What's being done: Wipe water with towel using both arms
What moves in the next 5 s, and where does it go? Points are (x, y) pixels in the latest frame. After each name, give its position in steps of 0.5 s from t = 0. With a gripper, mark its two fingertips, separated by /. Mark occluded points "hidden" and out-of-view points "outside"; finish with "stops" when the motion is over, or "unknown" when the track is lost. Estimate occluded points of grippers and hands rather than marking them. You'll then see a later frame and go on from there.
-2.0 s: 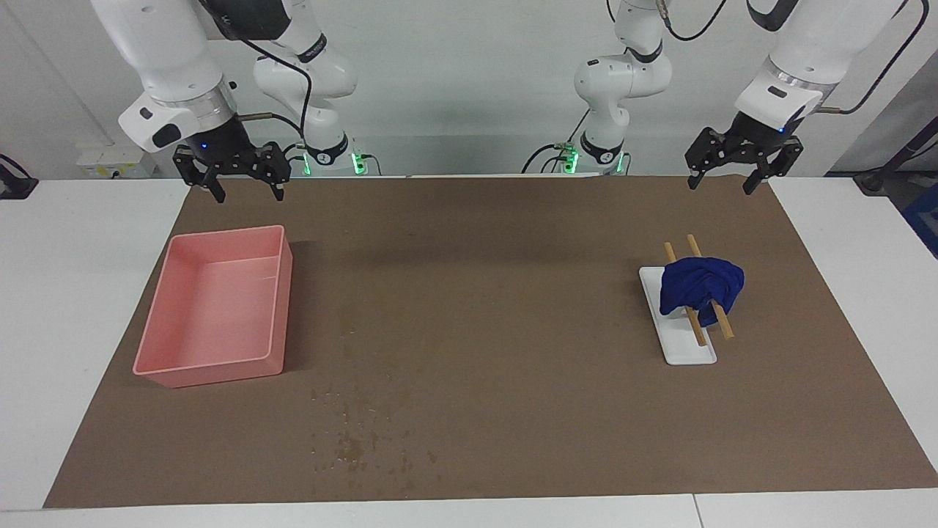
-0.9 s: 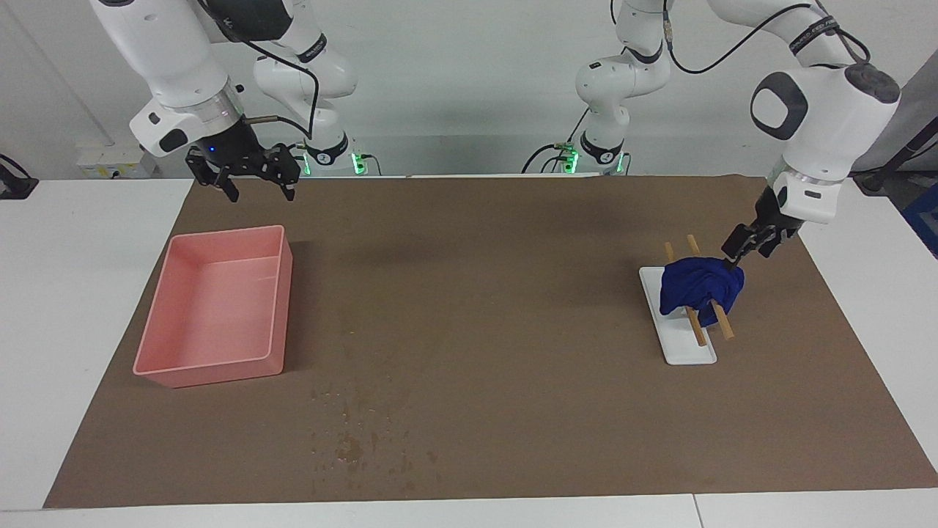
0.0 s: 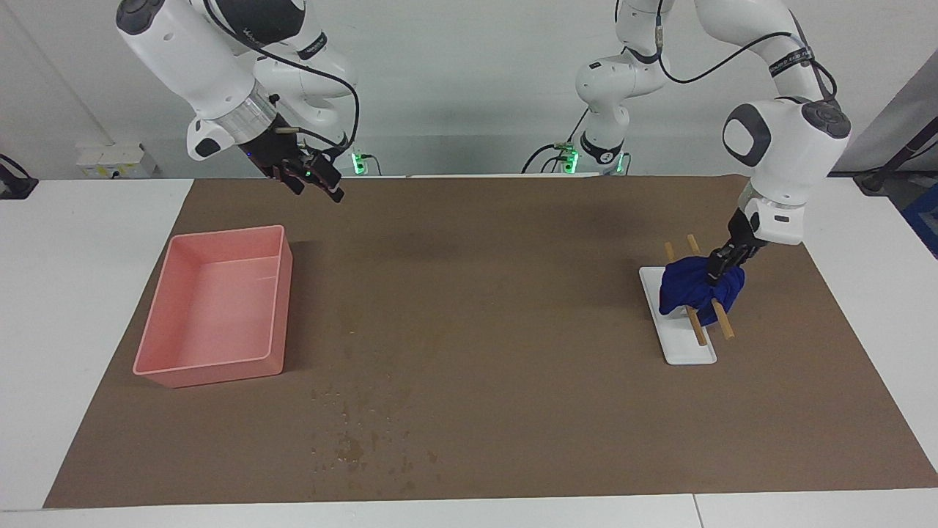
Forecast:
blue towel: (701, 286) (692, 273) (592, 245) (528, 227) (505, 219) (495, 220) (476, 222) (429, 230) (358, 237) (331, 257) (333, 293)
robot's left gripper: (719, 280)/(728, 275) (714, 258)/(717, 255) (616, 228)/(619, 225) (546, 206)/(549, 202) (506, 189)/(510, 185) (496, 187)/(499, 184) (487, 186)/(492, 182) (518, 203)/(546, 192) (623, 227)/(668, 222) (675, 195)/(727, 195) (678, 186)/(730, 188)
robot's right gripper: (321, 190)/(354, 199) (400, 184)/(423, 199) (456, 183)/(473, 201) (486, 191)/(500, 210) (495, 194)/(507, 215) (500, 205)/(505, 214) (489, 206)/(492, 208) (437, 208)/(442, 208) (365, 217)/(369, 216) (330, 244)/(334, 243) (334, 290)/(339, 289)

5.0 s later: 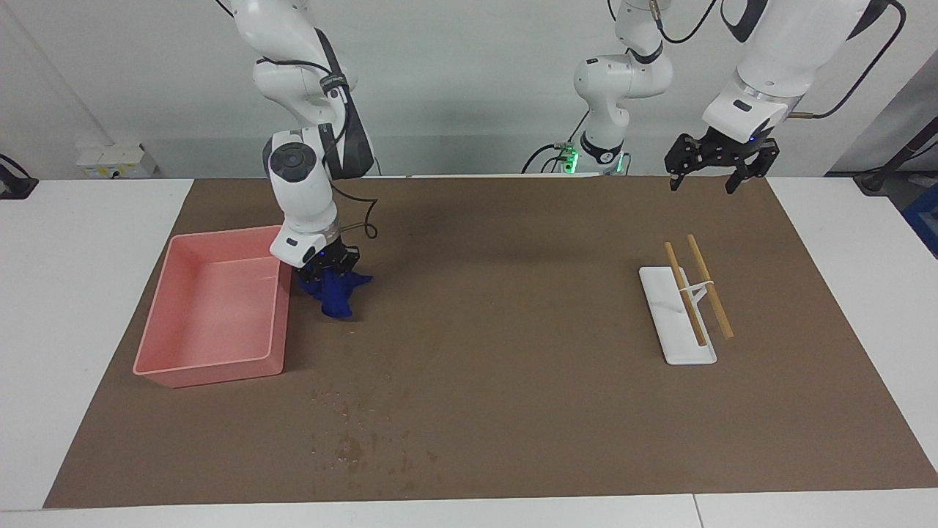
blue towel: (333, 290) (340, 319) (347, 340) (356, 351) (356, 339) (356, 312) (360, 276) (359, 261) (280, 226) (218, 247) (225, 284)
robot's right gripper: (334, 288)/(339, 287) (343, 321)/(348, 320) (351, 343)/(355, 341) (363, 351)/(368, 350) (364, 327)/(368, 326) (368, 294)/(372, 294) (373, 258)/(377, 258) (366, 238)/(370, 237) (286, 198)/(291, 197) (201, 233)/(207, 232) (199, 262)/(216, 258)

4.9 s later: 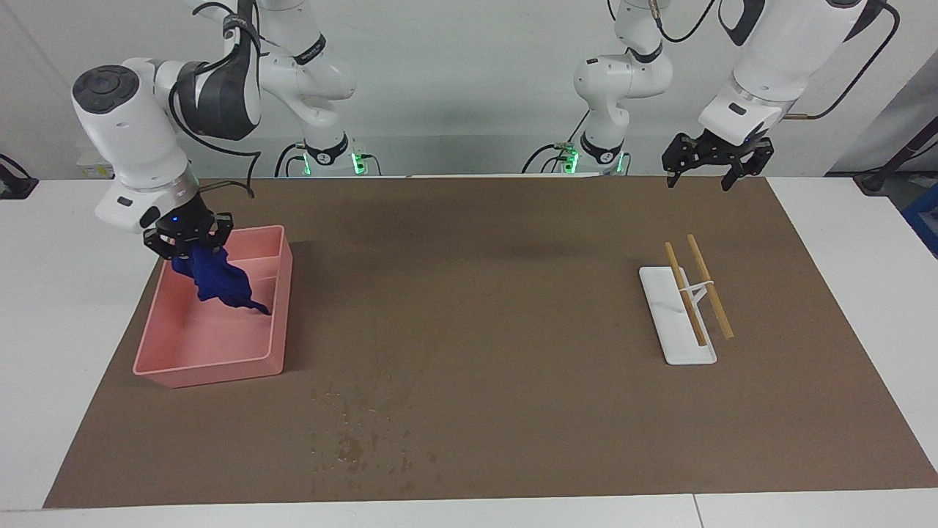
blue towel: (218, 277) (247, 307) stops
robot's right gripper: (203, 262)/(213, 260) (171, 232)/(225, 221) (204, 176)/(264, 170) (231, 173)/(290, 168) (226, 188)/(286, 182) (228, 181)/(287, 179) (238, 178)/(297, 175) (243, 177)/(301, 175) (239, 178)/(298, 176) (245, 175)/(303, 173) (249, 164)/(305, 164)

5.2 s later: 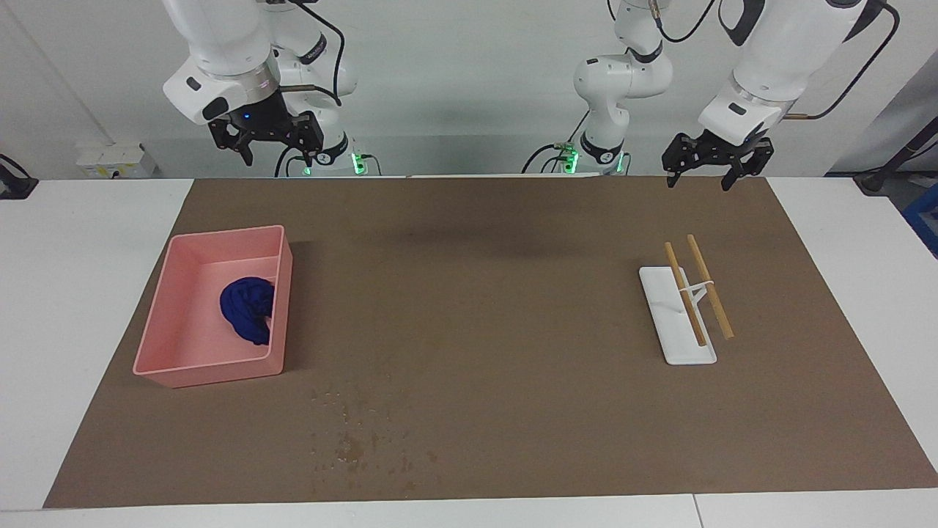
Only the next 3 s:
robot's right gripper: (253, 161)/(308, 162) (252, 158)/(307, 160) (252, 166)/(307, 167) (227, 171)/(280, 170) (223, 174)/(278, 174) (205, 177)/(259, 177) (190, 183)/(246, 183)

